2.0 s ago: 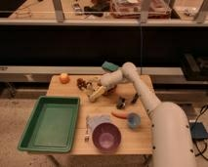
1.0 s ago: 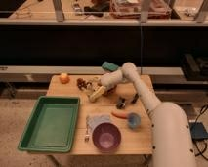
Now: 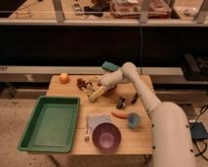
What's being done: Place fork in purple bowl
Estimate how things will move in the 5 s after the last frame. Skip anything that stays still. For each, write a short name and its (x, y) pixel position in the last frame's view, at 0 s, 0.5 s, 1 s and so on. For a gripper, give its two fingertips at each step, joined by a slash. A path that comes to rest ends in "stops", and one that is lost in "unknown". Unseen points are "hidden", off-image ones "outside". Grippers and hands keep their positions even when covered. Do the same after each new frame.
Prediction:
robot's right gripper: (90, 96)/(89, 80) (91, 93)/(84, 76) (90, 95)/(74, 79) (94, 106)/(74, 94) (98, 111)/(77, 101) (93, 107)/(70, 103) (95, 107)/(73, 110) (99, 109)/(78, 109) (96, 114)/(82, 114) (94, 119)/(78, 119) (93, 124)/(77, 125)

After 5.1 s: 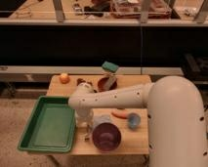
metal fork: (87, 130) (87, 130) (87, 130) (87, 130) (86, 130) (83, 126) (84, 122) (90, 121) (96, 120) (102, 127) (105, 131)
robot's right gripper: (92, 125)/(77, 126) (90, 126)/(75, 128) (90, 128)/(75, 130) (91, 128)/(76, 130) (87, 128)/(79, 129) (83, 128)/(82, 128) (83, 123)/(82, 123) (89, 116)/(87, 116) (97, 120)/(95, 119) (100, 132)/(99, 131) (107, 134)/(103, 133)

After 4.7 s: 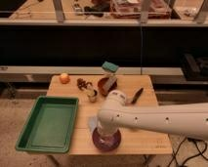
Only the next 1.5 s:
robot's right gripper: (104, 133)/(102, 132) (109, 135)/(98, 132) (113, 135)/(90, 130) (113, 133)/(90, 128)

